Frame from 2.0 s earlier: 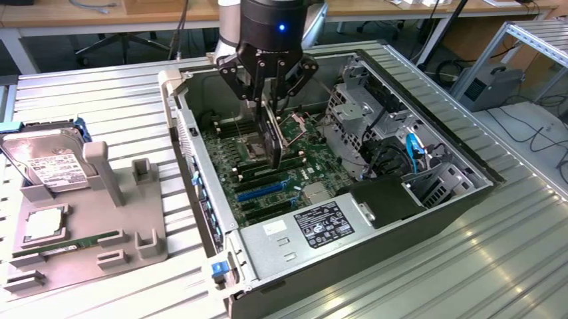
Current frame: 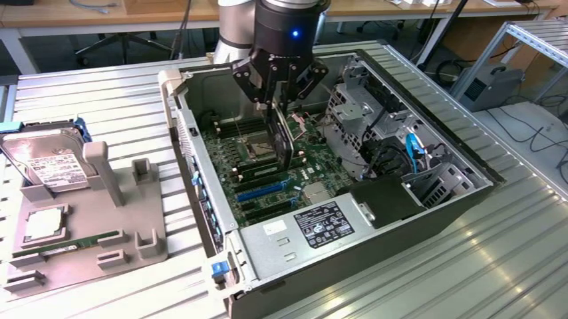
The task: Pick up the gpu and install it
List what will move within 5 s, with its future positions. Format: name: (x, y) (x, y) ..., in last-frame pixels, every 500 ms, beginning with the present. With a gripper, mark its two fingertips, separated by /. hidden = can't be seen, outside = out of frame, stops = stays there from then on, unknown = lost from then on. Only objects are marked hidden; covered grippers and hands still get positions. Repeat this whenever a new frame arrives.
graphics card: (279, 132) (283, 131) (287, 131) (291, 130) (295, 129) (298, 129) stops
gripper: (279, 117)/(267, 118) (283, 118)/(271, 119) (286, 118)/(275, 119) (290, 117)/(279, 119) (294, 117)/(283, 118) (298, 117)/(287, 118) stops

